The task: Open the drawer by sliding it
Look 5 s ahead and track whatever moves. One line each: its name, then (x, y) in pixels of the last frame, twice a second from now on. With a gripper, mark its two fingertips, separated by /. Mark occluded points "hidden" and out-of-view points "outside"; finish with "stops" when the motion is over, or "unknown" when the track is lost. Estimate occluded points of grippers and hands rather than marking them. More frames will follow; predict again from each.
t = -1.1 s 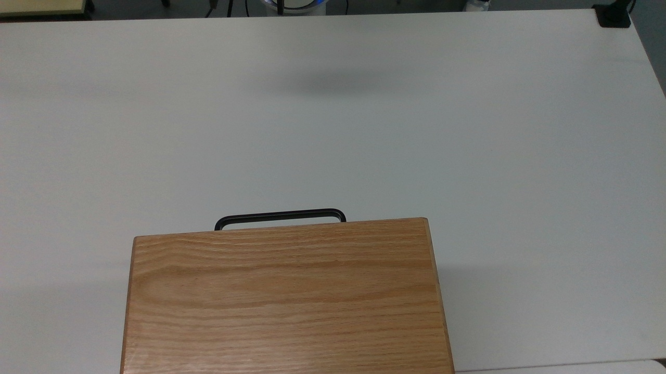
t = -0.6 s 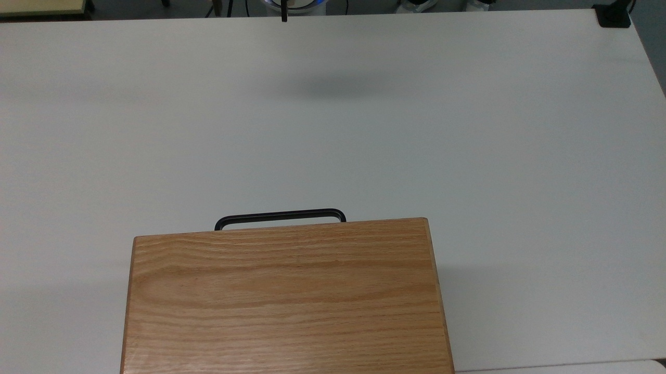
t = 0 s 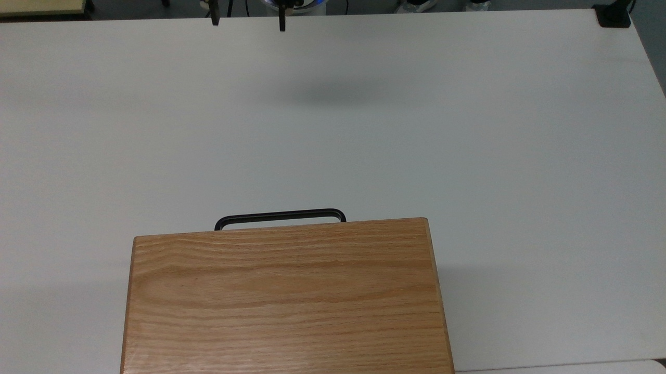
wooden drawer with black handle: (287, 322) (287, 322) (287, 322) (287, 322) (287, 315) (285, 271) (282, 195) (281, 156) stops
gripper: (221, 25)/(281, 29) (237, 86)/(273, 108) (253, 178)/(261, 196) (266, 212)/(270, 225) (273, 224)/(275, 229) (274, 184)/(277, 189) (271, 98)/(276, 104) (269, 73)/(275, 80) (256, 29)/(283, 48) outside outside/(255, 0)

